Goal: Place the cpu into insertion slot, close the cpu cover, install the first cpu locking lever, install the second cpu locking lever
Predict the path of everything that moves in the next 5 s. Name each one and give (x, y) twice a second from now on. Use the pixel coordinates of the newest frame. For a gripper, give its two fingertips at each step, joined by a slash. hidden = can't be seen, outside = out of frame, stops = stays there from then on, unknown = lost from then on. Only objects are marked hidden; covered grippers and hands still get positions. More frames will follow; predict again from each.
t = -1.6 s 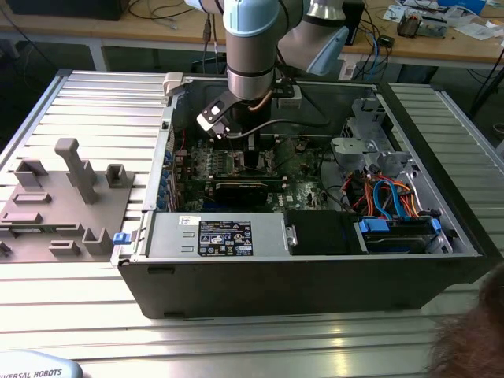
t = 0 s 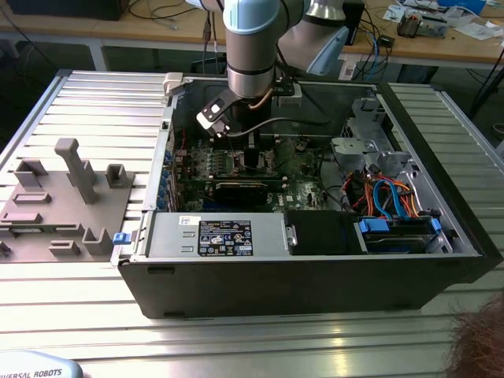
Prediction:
gripper: (251, 171)/(250, 154) (251, 169)/(250, 152) (251, 168)/(250, 151) (251, 166)/(251, 151) (251, 163)/(251, 157) (252, 161)/(252, 161) (252, 163)/(252, 163) (252, 164)/(252, 164) (253, 163)/(253, 163) (253, 157)/(253, 157) (253, 153)/(253, 153)

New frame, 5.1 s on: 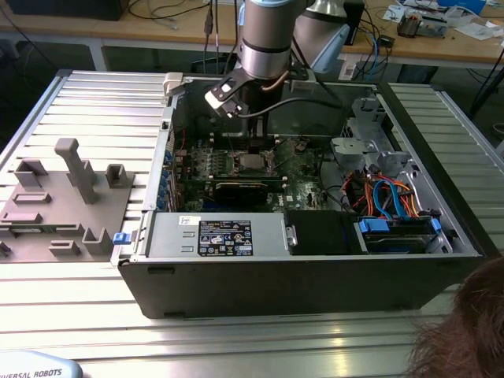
gripper: (254, 152)/(254, 152) (254, 148)/(254, 148) (254, 144)/(254, 144) (255, 139)/(255, 139) (255, 135)/(255, 134) (256, 129)/(256, 129) (256, 126)/(256, 125) stops

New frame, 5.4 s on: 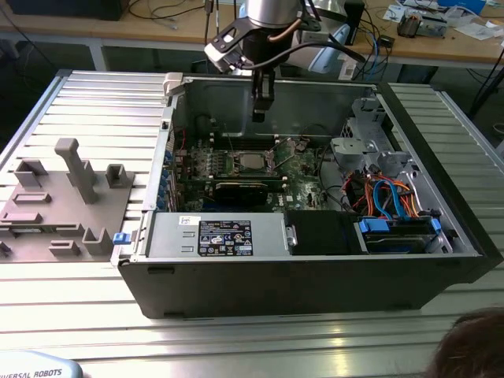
gripper: (258, 122)/(258, 122) (258, 122)/(258, 122) (258, 122)/(258, 122) (259, 122)/(259, 122) (260, 122)/(260, 122) (262, 122)/(262, 122) (263, 122)/(263, 122) (265, 123)/(265, 122) stops

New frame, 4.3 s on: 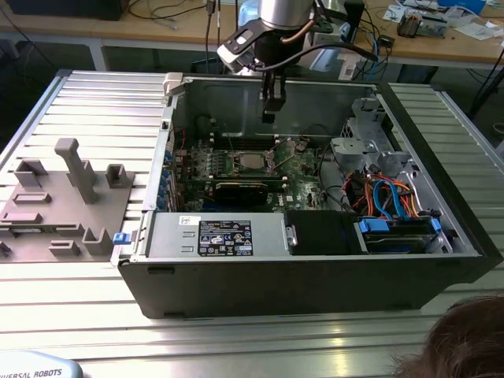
gripper: (267, 123)/(267, 123) (268, 123)/(268, 123) (269, 123)/(269, 123) (270, 123)/(270, 123) (271, 123)/(271, 123) (272, 123)/(272, 123) (272, 123)/(272, 123) (273, 123)/(273, 123) (275, 124)/(275, 124) stops

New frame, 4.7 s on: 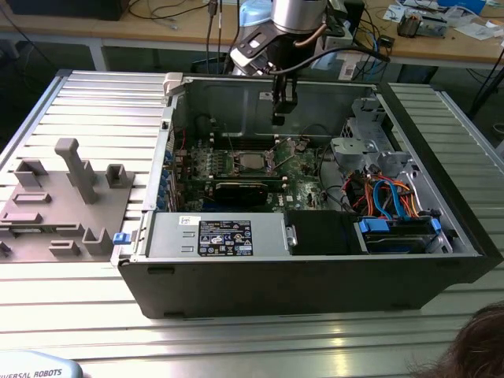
gripper: (277, 125)/(277, 124) (278, 125)/(278, 125) (279, 125)/(279, 125) (281, 126)/(281, 126) (282, 126)/(282, 126) (288, 127)/(288, 127) (288, 127)/(288, 127) (289, 127)/(289, 127) stops

